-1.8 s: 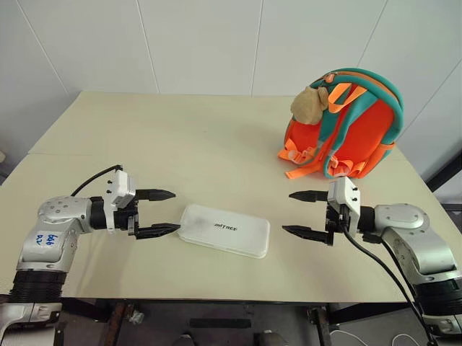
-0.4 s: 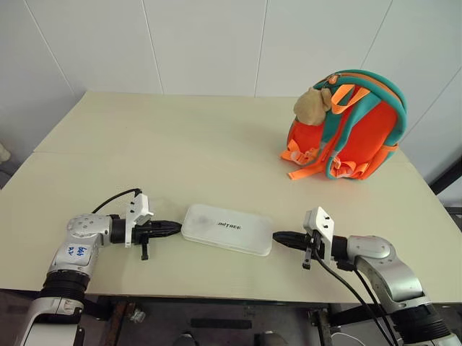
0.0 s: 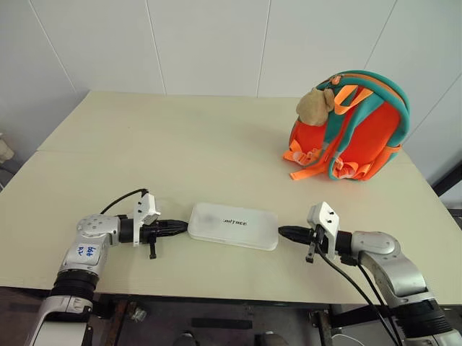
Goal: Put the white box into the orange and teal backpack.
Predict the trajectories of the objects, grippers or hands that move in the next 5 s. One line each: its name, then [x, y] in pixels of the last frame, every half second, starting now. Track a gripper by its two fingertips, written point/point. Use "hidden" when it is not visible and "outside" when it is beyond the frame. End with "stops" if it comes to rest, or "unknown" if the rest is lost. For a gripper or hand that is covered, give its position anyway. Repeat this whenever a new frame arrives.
white plastic box: [233, 226] [245, 226] [245, 227] [245, 227] [247, 228] [242, 227] [239, 227] [233, 227] [224, 226] [214, 224] [195, 218]
orange and teal backpack: [347, 127] [347, 127] [347, 127] [347, 127] [347, 127] [347, 127] [347, 127] [347, 127] [343, 126] [335, 124] [318, 127]
tan plush zipper charm: [312, 107] [312, 107] [312, 107] [312, 107] [312, 107] [312, 107] [312, 107] [312, 107] [305, 106] [294, 103] [272, 111]
left gripper: [188, 224]/[188, 228] [200, 227]/[200, 231] [198, 222]/[201, 235] [175, 215]/[185, 226] [198, 223]/[206, 221] [209, 225]/[218, 215] [220, 225]/[227, 218] [218, 227]/[222, 222] [211, 228]/[214, 223] [202, 227]/[204, 223] [185, 223]/[187, 219]
right gripper: [278, 228]/[278, 231] [289, 225]/[289, 228] [293, 216]/[290, 230] [302, 212]/[295, 239] [294, 219]/[289, 246] [285, 219]/[279, 246] [280, 220]/[273, 248] [300, 206]/[290, 231] [306, 179]/[294, 198] [299, 147]/[286, 157] [284, 136]/[274, 141]

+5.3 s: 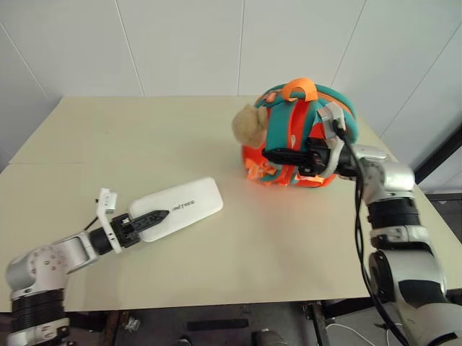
white plastic box: [176, 209] [146, 185] [162, 171] hidden hidden hidden hidden hidden hidden hidden hidden
orange and teal backpack: [298, 135] [272, 174] [277, 179] [280, 178] [282, 177] [283, 176] [280, 177] [282, 178] [281, 180] [278, 180] [275, 182]
tan plush zipper charm: [250, 126] [237, 175] [235, 180] [234, 177] [233, 175] [227, 169] [219, 167] [230, 174] [235, 178] [229, 175] [201, 190]
left gripper: [168, 216]/[170, 212] [140, 197]/[140, 192] [154, 186]/[154, 180] [197, 176]/[199, 176] [244, 166]/[245, 171] [248, 156]/[251, 175] [218, 148]/[220, 178] [208, 150]/[211, 183] [224, 159]/[229, 193] [224, 162]/[231, 183] [200, 181]/[205, 193]
right gripper: [268, 149]/[262, 154] [272, 204]/[270, 207] [266, 211]/[263, 215] [264, 210]/[261, 214] [263, 209]/[260, 213] [261, 208]/[258, 211] [261, 209]/[258, 211] stops

